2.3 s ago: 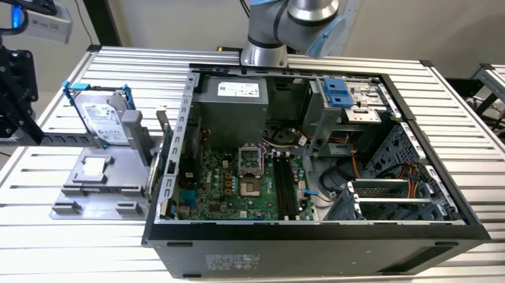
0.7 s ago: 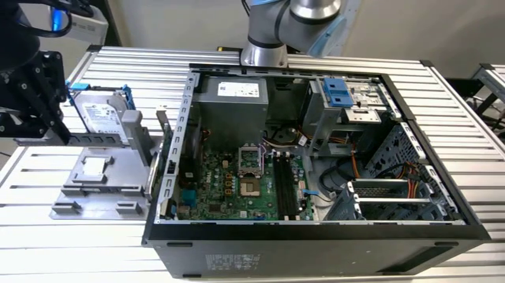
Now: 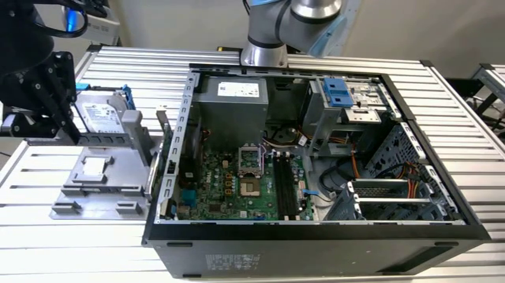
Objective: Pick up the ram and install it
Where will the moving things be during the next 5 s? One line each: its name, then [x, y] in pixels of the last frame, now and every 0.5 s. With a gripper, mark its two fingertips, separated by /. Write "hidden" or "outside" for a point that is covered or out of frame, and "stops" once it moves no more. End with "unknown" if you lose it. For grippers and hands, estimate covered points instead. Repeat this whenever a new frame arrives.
RAM stick: [79, 140] [86, 140] [93, 140] [100, 140] [107, 140] [114, 140] [121, 140] [127, 140] [133, 140] [139, 141] [145, 141]
gripper: [72, 140]/[72, 140] [79, 140]/[79, 140] [87, 140]/[87, 140] [94, 140]/[94, 140] [100, 140]/[100, 140] [108, 140]/[108, 140] [116, 140]/[116, 140] [122, 140]/[122, 140] [129, 140]/[129, 140] [135, 140]/[135, 140] [140, 140]/[140, 140]

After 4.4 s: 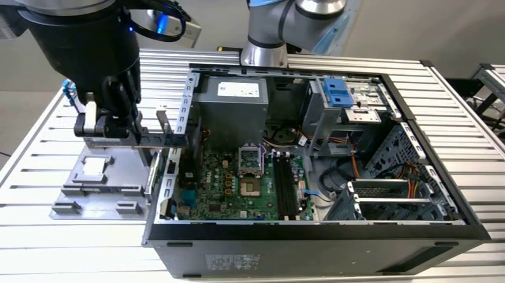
RAM stick: [137, 141] [144, 141] [150, 141] [155, 140] [160, 140] [165, 140] [171, 140] [177, 140] [183, 140] [192, 140] [203, 140]
gripper: [134, 140]/[134, 140] [139, 140]/[139, 140] [145, 140]/[145, 140] [152, 140]/[152, 140] [157, 140]/[157, 140] [162, 140]/[162, 140] [166, 140]/[166, 140] [171, 140]/[171, 140] [176, 140]/[176, 140] [183, 140]/[183, 140] [194, 140]/[194, 140]

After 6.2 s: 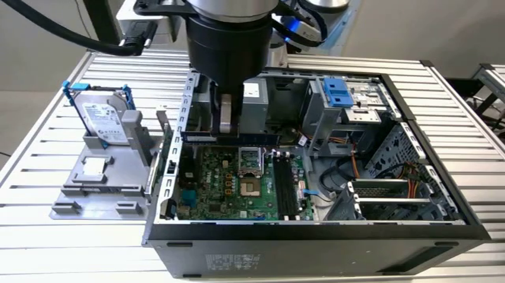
RAM stick: [230, 139] [242, 139] [253, 139] [264, 139] [275, 139] [286, 139] [297, 139] [308, 139] [318, 139] [322, 139] [324, 137]
gripper: [225, 140]/[225, 140] [237, 140]/[237, 140] [248, 140]/[248, 140] [258, 140]/[258, 140] [269, 140]/[269, 140] [280, 140]/[280, 140] [291, 140]/[291, 140] [301, 140]/[301, 140] [310, 140]/[310, 140] [317, 141]/[317, 141] [318, 141]/[318, 141]

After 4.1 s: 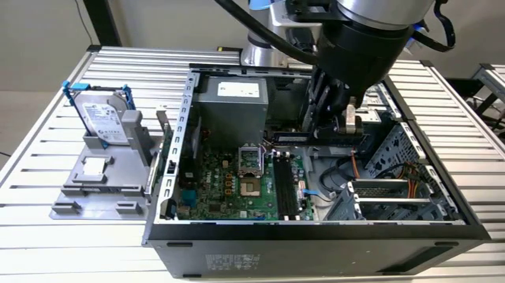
RAM stick: [320, 139] [323, 139] [324, 136] [323, 131] [319, 120] [317, 113] [315, 108] stops
gripper: [312, 140]/[312, 140] [317, 141]/[317, 141] [318, 141]/[318, 141] [315, 133]/[315, 133] [312, 122]/[312, 122] [309, 112]/[309, 112] stops

